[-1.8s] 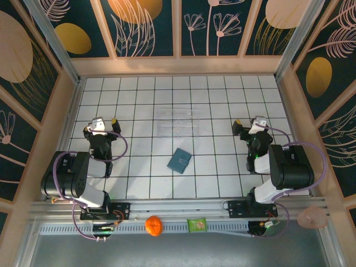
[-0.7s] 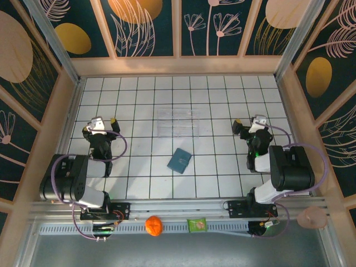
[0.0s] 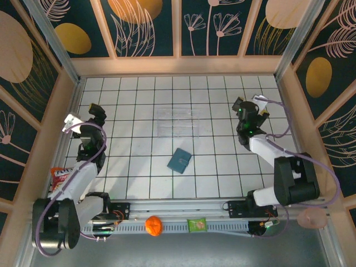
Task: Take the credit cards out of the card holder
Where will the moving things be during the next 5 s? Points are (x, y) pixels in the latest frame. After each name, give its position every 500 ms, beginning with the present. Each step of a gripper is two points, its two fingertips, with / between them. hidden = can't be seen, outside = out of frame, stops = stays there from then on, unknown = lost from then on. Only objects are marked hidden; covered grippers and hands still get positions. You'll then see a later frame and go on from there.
robot's left gripper: (79, 122)/(91, 106) (90, 120)/(100, 106) (110, 117)/(120, 108) (142, 134)/(150, 131) (156, 150)/(162, 149) (163, 158)/(167, 158) (171, 164)/(173, 164) (166, 151)/(171, 151) (155, 149)/(161, 148) (153, 150)/(162, 150) (160, 150)/(168, 151)
robot's right gripper: (244, 100)/(261, 110) (244, 100)/(262, 110) (217, 112)/(232, 115) (195, 143)/(204, 141) (192, 155)/(196, 156) (187, 156)/(191, 157) (183, 152)/(187, 153) (178, 152)/(185, 152) (181, 152)/(188, 153) (181, 151)/(182, 151) (180, 147)/(180, 147)

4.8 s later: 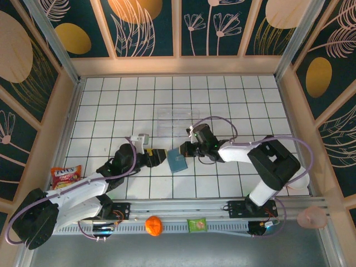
blue card holder: (176, 160) (176, 152) (176, 144) (175, 140) (173, 139) (172, 135) (169, 136) (166, 137) (169, 139) (178, 152) (178, 158)
robot's left gripper: (156, 151)/(166, 151) (162, 149)/(169, 152) (165, 146)/(172, 151) (167, 144)/(172, 149) (170, 144)/(171, 146) (170, 140)/(170, 140) (168, 140)/(168, 140) (166, 141)/(166, 141) (167, 143)/(167, 143) (175, 156)/(175, 156) (171, 161)/(178, 160)
robot's right gripper: (180, 150)/(181, 150) (183, 140)/(183, 140) (182, 134)/(182, 134) (181, 129)/(181, 129) (179, 129)/(179, 129) (177, 128)/(181, 128) (168, 135)/(176, 134) (169, 135)/(172, 134) (180, 135)/(180, 135) (189, 150)/(189, 150) (190, 155)/(190, 155)

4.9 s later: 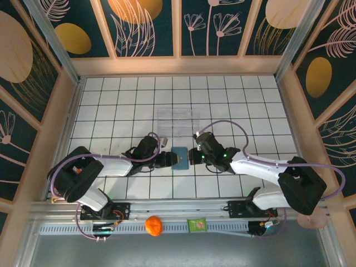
robot's left gripper: (172, 161)/(178, 160) (161, 153)/(170, 151) (156, 152)/(165, 151) (158, 157)/(166, 156) (159, 156)/(167, 156) (160, 156)/(168, 155) (158, 154)/(166, 153) (155, 154)/(163, 153) (159, 154)/(167, 153) (161, 154)/(165, 154) (163, 152)/(166, 152)
robot's right gripper: (190, 155)/(190, 155) (179, 148)/(179, 148) (184, 146)/(184, 146) (202, 155)/(202, 155) (196, 147)/(202, 147) (173, 145)/(179, 144) (186, 156)/(189, 156) stops

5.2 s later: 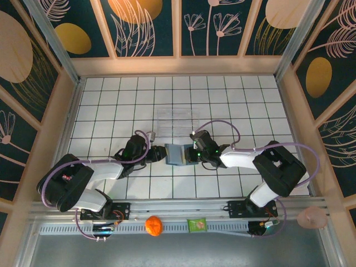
robot's left gripper: (164, 152)/(167, 151) (162, 152)/(168, 151) (156, 150)/(163, 149) (151, 150)/(161, 148) (152, 151)/(161, 148) (157, 153)/(163, 152) (170, 157)/(170, 157) (170, 159)/(171, 159) (169, 157)/(169, 157) stops
robot's right gripper: (186, 155)/(189, 154) (186, 155)/(189, 155) (174, 153)/(183, 152) (167, 157)/(179, 152) (169, 157)/(179, 152) (174, 155)/(177, 154) (175, 156)/(179, 155) (181, 155)/(190, 153) (197, 147)/(206, 147) (180, 155)/(183, 154) (190, 160)/(190, 160)

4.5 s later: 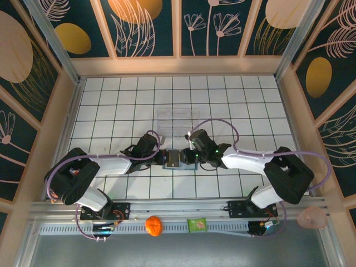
robot's right gripper: (181, 157)/(184, 156) (190, 159)/(190, 159) (179, 149)/(180, 149) (179, 153)/(182, 153) (179, 155)/(182, 155) stops

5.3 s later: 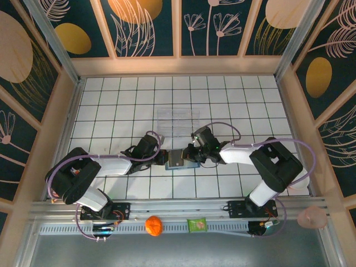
black credit card: (177, 158) (181, 157) (183, 156) (186, 155) (187, 154) (184, 143) (180, 137) (176, 135) (174, 136) (181, 125) (183, 102)
robot's left gripper: (167, 156)/(168, 156) (167, 156)/(168, 156) (167, 156)/(168, 156) (164, 155)/(168, 155) (166, 151)/(172, 152) (168, 147)/(175, 148) (168, 138)/(172, 139) (170, 137)/(172, 139) (170, 137)/(171, 137) (176, 129)/(176, 129) (182, 101)/(182, 101)
robot's right gripper: (183, 157)/(183, 157) (187, 156)/(187, 156) (188, 155)/(188, 155) (191, 153)/(191, 153) (191, 151)/(191, 151) (189, 141)/(189, 141) (187, 137)/(187, 137) (183, 134)/(183, 134) (180, 136)/(180, 136) (194, 133)/(195, 133) (206, 136)/(207, 136)

